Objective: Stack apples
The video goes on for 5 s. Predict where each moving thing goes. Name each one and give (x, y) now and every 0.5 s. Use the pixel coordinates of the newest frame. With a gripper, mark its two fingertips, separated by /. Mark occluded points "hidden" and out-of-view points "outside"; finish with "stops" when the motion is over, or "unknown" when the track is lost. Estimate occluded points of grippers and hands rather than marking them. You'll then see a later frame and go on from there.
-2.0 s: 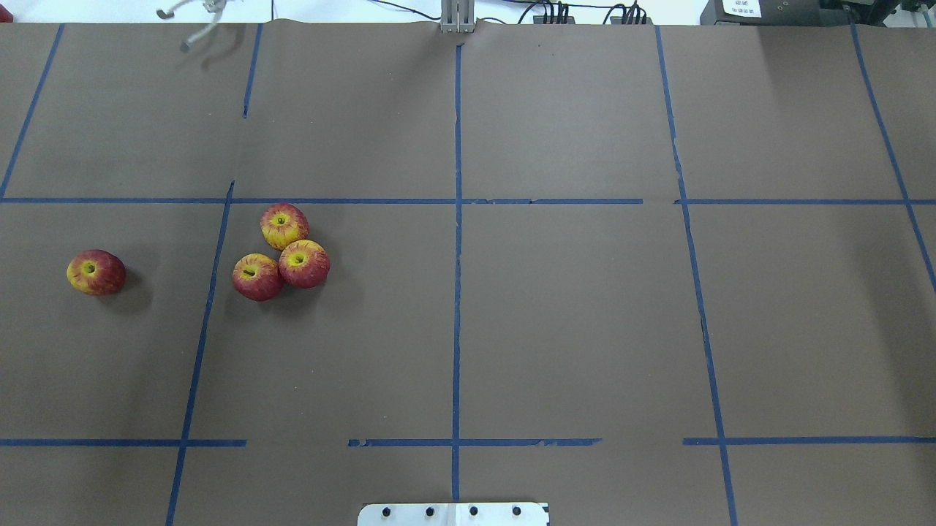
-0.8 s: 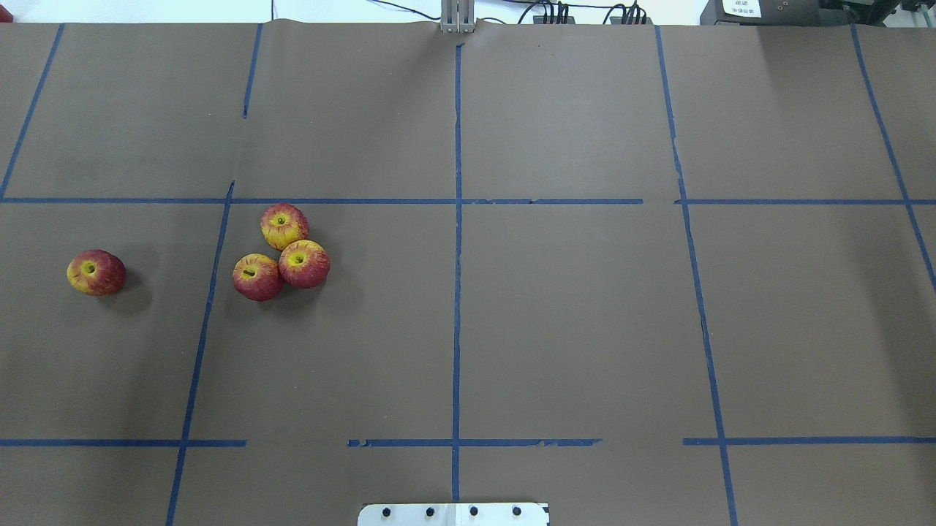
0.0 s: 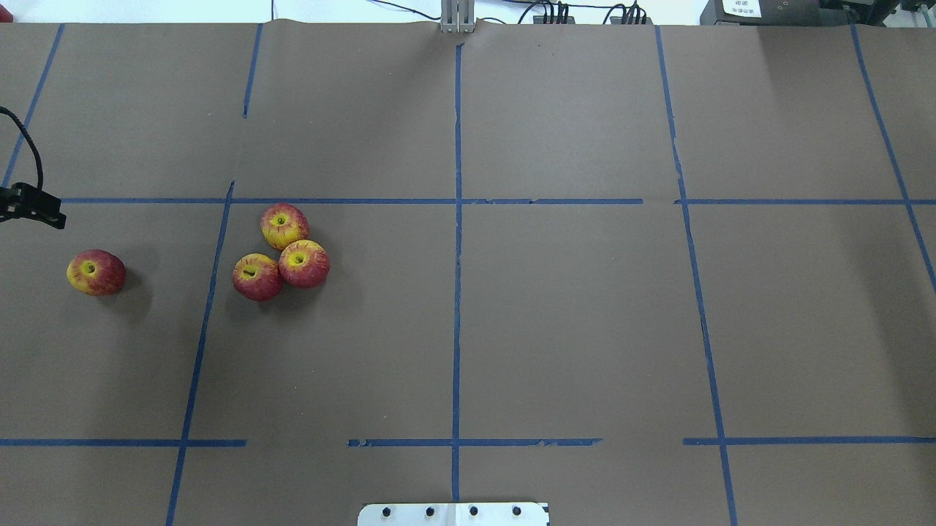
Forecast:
red-yellow apple: (97, 272) (97, 272) (97, 272) (97, 272) (105, 268) (115, 263) (160, 237) (231, 220) (255, 236) (261, 240) (263, 240)
robot's left gripper: outside/(55, 222) (44, 245)/(105, 247) (49, 254)/(109, 257) (58, 267)/(116, 270) (63, 271)/(117, 275) (83, 270)/(126, 273) (153, 234)/(198, 229) (218, 226)/(260, 217) (240, 243)/(282, 235) (250, 246)/(291, 239) (249, 246)/(291, 240)

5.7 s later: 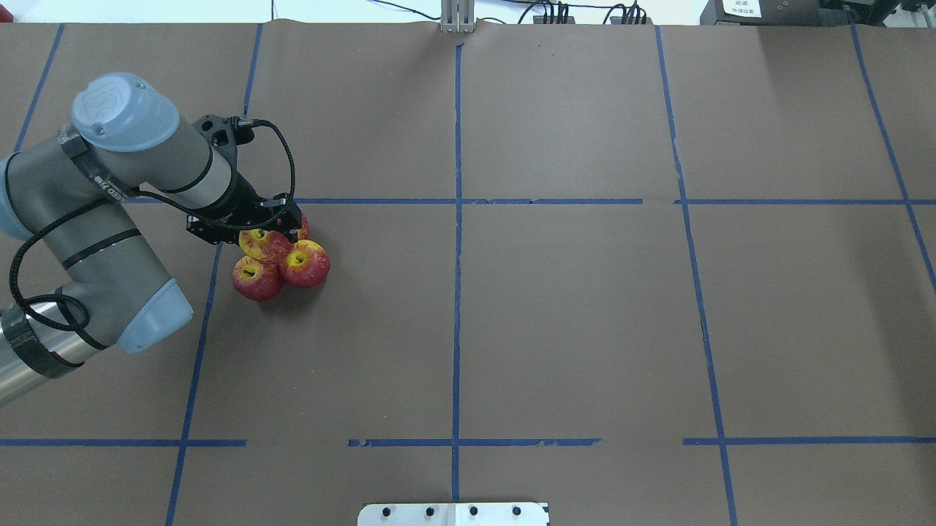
robot's left gripper: (249, 246)/(290, 240) (245, 243)/(291, 237) (220, 219)/(276, 210) (46, 168)/(111, 171) outside outside outside outside outside outside outside

